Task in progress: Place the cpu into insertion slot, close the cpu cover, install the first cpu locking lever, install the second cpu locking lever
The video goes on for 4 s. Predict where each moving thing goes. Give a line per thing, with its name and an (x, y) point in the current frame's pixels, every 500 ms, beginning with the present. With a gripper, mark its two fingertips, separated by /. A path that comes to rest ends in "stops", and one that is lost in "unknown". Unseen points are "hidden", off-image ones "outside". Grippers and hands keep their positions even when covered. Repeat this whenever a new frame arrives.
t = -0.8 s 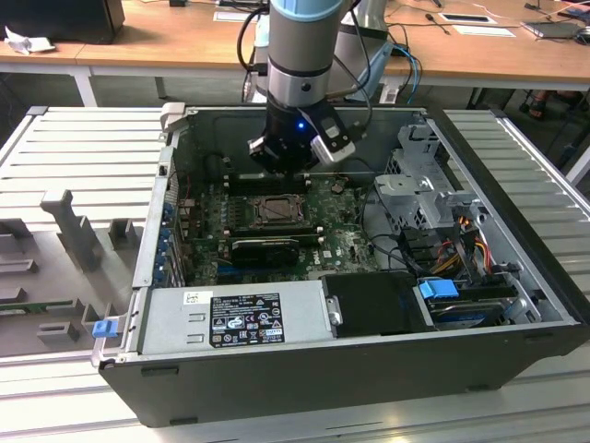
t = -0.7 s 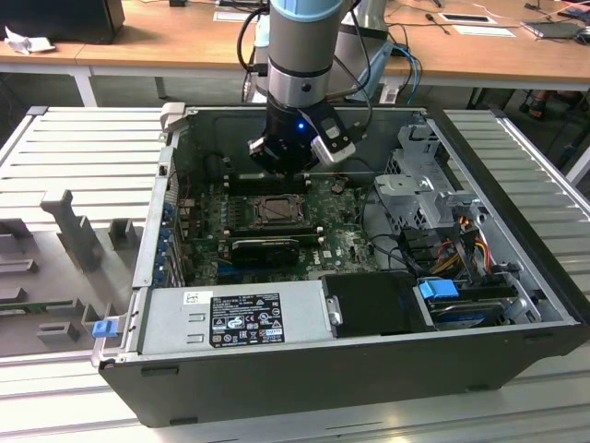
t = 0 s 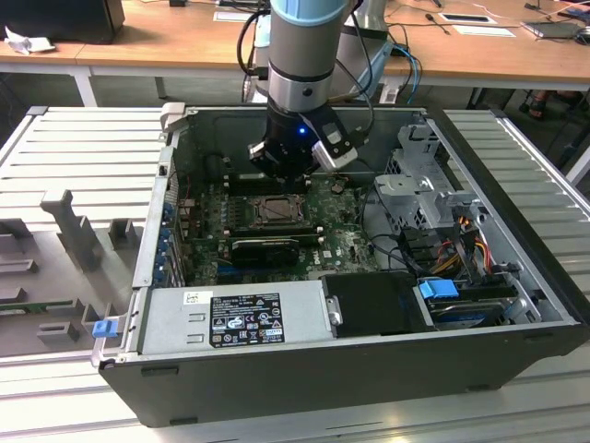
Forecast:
gripper: (288, 192)/(287, 192) (288, 187)/(288, 187) (289, 195)/(289, 195) (290, 204)/(290, 204) (284, 213)/(284, 213) (271, 216)/(271, 216) (264, 222)/(263, 222) (261, 226)/(260, 226) (256, 227)/(256, 227)

